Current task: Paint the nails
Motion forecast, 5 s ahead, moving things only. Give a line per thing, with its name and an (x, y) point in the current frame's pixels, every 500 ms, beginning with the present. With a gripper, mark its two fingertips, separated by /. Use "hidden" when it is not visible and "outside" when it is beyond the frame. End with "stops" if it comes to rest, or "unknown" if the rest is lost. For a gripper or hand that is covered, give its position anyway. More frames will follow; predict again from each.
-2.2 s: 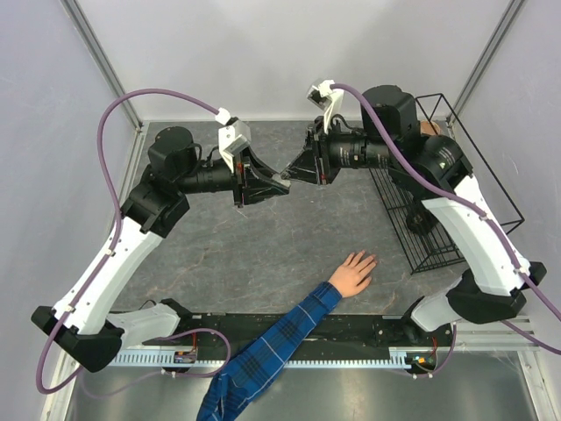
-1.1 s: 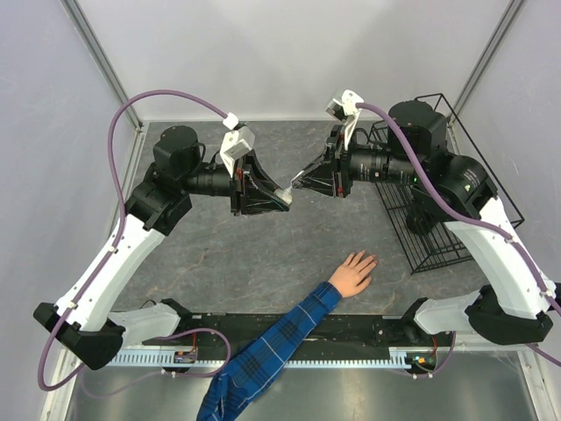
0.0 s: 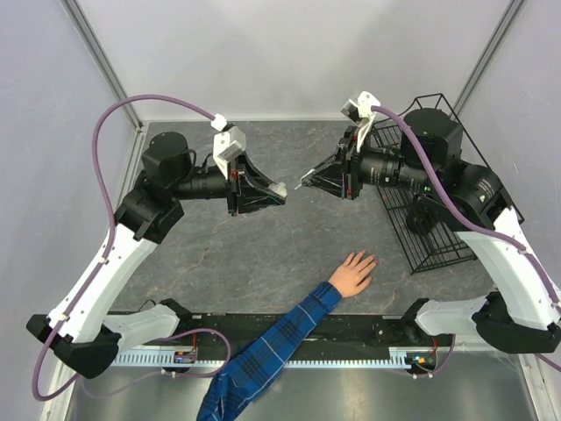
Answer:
nail polish bottle: (278, 189) (270, 166) (292, 167) (306, 169) (308, 169) (307, 167) stops
nail polish brush cap: (303, 182) (350, 206) (364, 232) (367, 240) stops
robot's left gripper: (285, 194)/(285, 199) (278, 168)/(280, 172) (306, 174)/(309, 178) (312, 174)/(314, 177) (313, 173)/(316, 176) (311, 171)/(314, 174) stops
robot's right gripper: (305, 177)/(307, 174) (350, 206)/(354, 205) (371, 244)/(375, 244) stops

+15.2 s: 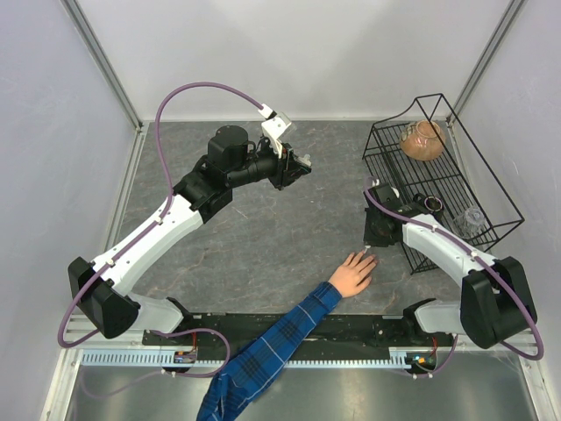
nail polish bottle: (304, 161) (304, 161) (304, 161) (304, 161) (305, 159) (306, 158) (304, 154) (303, 178) (295, 188) (289, 183) (288, 182)
nail polish brush cap: (368, 246) (367, 245) (366, 245) (367, 245) (367, 243) (370, 239) (373, 227) (326, 137) (304, 152) (303, 167) (302, 167)
robot's left gripper: (308, 165)/(311, 168) (308, 165)/(311, 168) (308, 165)/(311, 168) (308, 165)/(310, 168) (309, 162)/(311, 165) (310, 161)/(313, 165) (308, 158)/(311, 161) (310, 179)/(311, 183) (302, 193)/(303, 198) (296, 183)/(298, 188) (295, 184)/(296, 188)
robot's right gripper: (368, 243)/(371, 244) (367, 243)/(370, 244) (366, 243)/(370, 244) (367, 244)/(371, 245) (368, 241)/(371, 242) (369, 238)/(372, 239) (374, 226)/(377, 226) (332, 134)/(335, 133) (302, 146)/(305, 144) (305, 165)/(308, 163) (303, 162)/(305, 160)

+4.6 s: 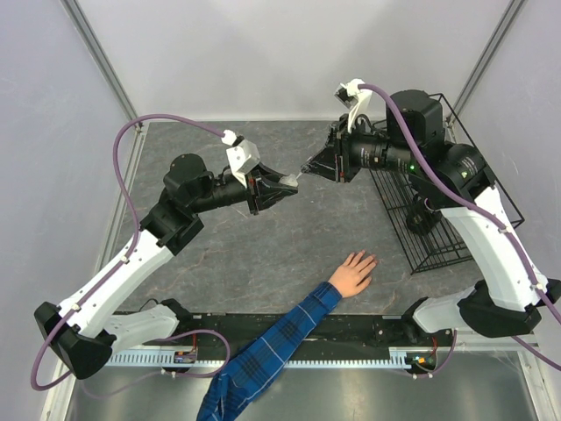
nail polish bottle: (288, 182) (288, 182) (289, 182) (289, 183) (290, 182) (291, 180) (295, 181) (296, 184) (293, 194) (292, 197) (291, 190)
nail polish brush cap: (303, 170) (302, 167) (301, 169) (301, 171) (299, 172) (297, 173) (297, 175) (299, 179) (297, 189) (294, 190) (294, 183)
robot's left gripper: (296, 183)/(297, 187) (295, 184)/(296, 188) (295, 184)/(296, 189) (296, 186)/(297, 190) (297, 185)/(299, 189) (298, 183)/(300, 187) (303, 181)/(304, 186) (304, 186)/(305, 190) (302, 198)/(302, 202) (300, 201)/(299, 206) (298, 202)/(298, 206)
robot's right gripper: (305, 165)/(307, 163) (303, 162)/(305, 160) (302, 166)/(304, 164) (301, 168)/(303, 166) (299, 170)/(302, 168) (294, 175)/(296, 173) (289, 176)/(304, 167) (299, 180)/(318, 162) (293, 192)/(300, 178) (289, 193)/(294, 183) (293, 187)/(295, 183)

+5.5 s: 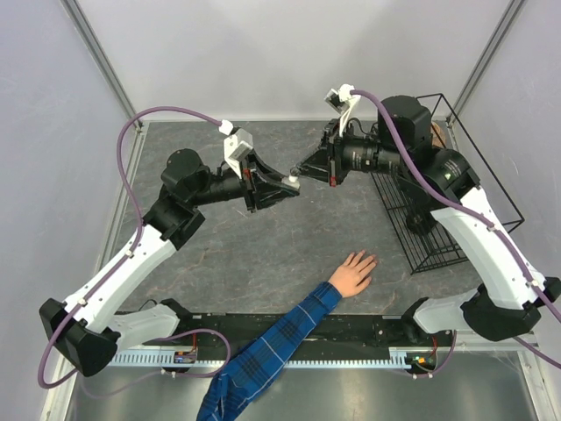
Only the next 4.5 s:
nail polish bottle: (291, 183) (294, 150) (282, 159) (284, 193) (286, 193) (287, 184) (303, 142) (295, 144) (292, 178) (289, 182)
nail polish brush cap: (294, 175) (297, 144) (284, 152) (287, 186) (287, 186) (289, 177) (306, 135) (300, 136) (294, 172) (292, 174)
robot's left gripper: (297, 185)/(298, 189) (301, 146)/(305, 149) (287, 160)/(291, 163) (292, 197)/(293, 201) (294, 197)/(294, 201) (296, 189)/(296, 193) (310, 137)/(314, 141) (306, 143)/(310, 147) (299, 181)/(300, 185) (297, 188)/(297, 192)
robot's right gripper: (294, 170)/(294, 170) (301, 134)/(301, 134) (288, 144)/(314, 137) (288, 178)/(291, 163) (287, 180)/(286, 173) (286, 169)/(286, 167) (305, 123)/(308, 122) (296, 139)/(318, 135) (293, 163)/(305, 146) (287, 176)/(288, 166)

